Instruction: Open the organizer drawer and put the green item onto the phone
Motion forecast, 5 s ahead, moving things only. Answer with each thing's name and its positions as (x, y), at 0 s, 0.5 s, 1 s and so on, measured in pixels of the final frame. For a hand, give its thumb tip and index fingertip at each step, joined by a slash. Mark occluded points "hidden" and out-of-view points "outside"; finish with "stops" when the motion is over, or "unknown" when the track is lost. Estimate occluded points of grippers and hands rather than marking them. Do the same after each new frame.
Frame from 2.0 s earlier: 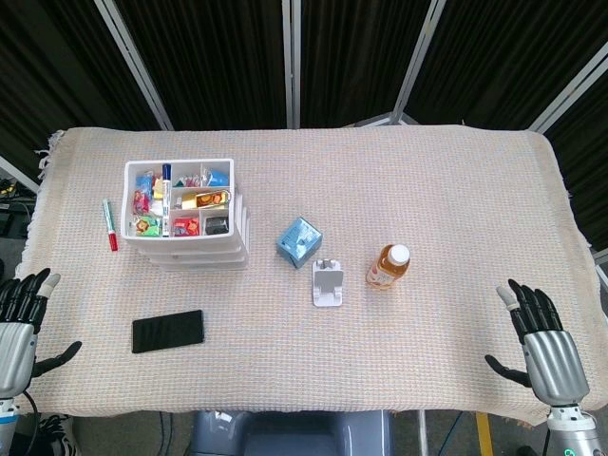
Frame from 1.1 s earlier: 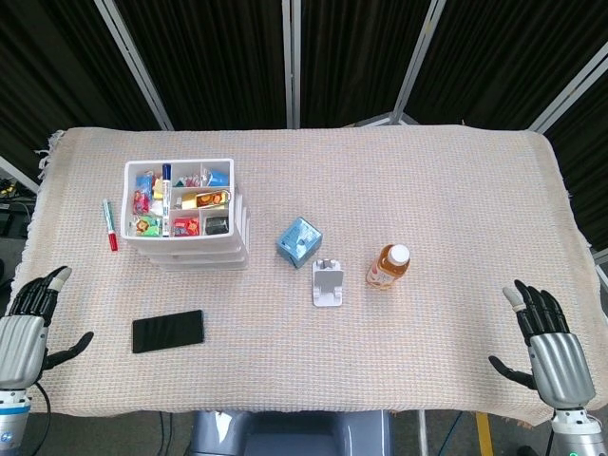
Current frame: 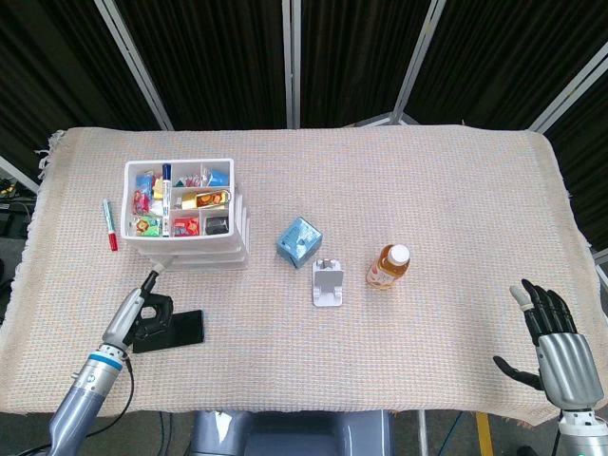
clear plastic drawer: (188, 224) (188, 224) (189, 222) (188, 223) (190, 221) (190, 228) (190, 230) (190, 230) (190, 232) (191, 238) (194, 254)
left robot hand: (166, 323)/(172, 258) (181, 309)/(183, 250) (193, 306)/(196, 249) (198, 306)/(200, 250) (201, 306)/(204, 249) (200, 319)/(203, 266) (184, 327)/(187, 271) (158, 323)/(162, 267) (146, 312)/(150, 263) (153, 310)/(164, 267) (153, 321)/(168, 283)
right robot hand: (494, 357)/(511, 288) (493, 358)/(510, 288) (492, 358)/(507, 289) (490, 359)/(505, 290) (488, 360)/(502, 291) stops

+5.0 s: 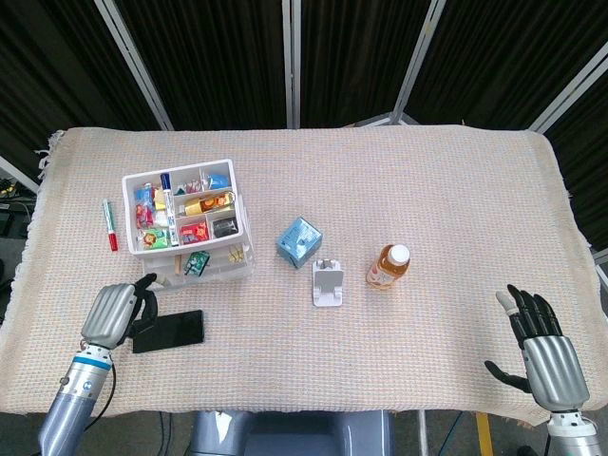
clear plastic drawer: (194, 254) (195, 269) (195, 277) stops
small green item: (197, 263) (199, 278) (198, 286) stops
wooden stick with white tip: (178, 256) (180, 272) (180, 277) (178, 275) (178, 275) (178, 275) (178, 275) (178, 275) hidden hidden hidden
left robot hand: (153, 321)/(168, 283) (152, 337)/(171, 300) (149, 342)/(168, 305) (149, 343)/(169, 296) (146, 339)/(162, 284) (149, 306)/(158, 262) (159, 286)/(179, 259) (179, 288)/(201, 265) (186, 294)/(207, 274) (189, 296)/(209, 278) (190, 296)/(209, 278)

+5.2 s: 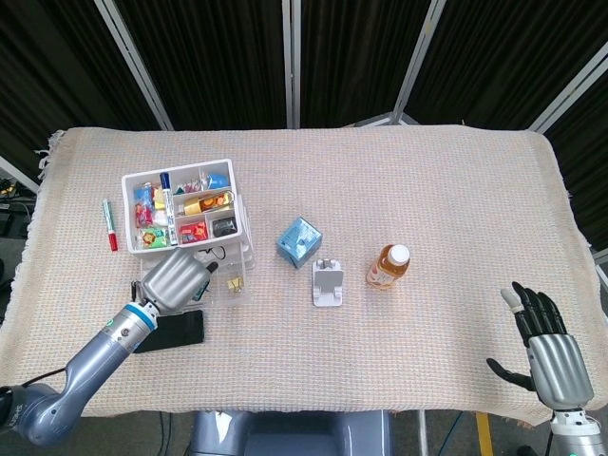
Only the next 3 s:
small green item: (197, 287) (194, 288) (188, 283) (151, 285) (114, 296) (122, 315) (147, 320)
left robot hand: (191, 295)/(209, 278) (190, 295)/(206, 278) (179, 292)/(198, 272) (141, 295)/(158, 272) (104, 309)/(119, 282) (113, 327)/(127, 301) (130, 337)/(144, 308)

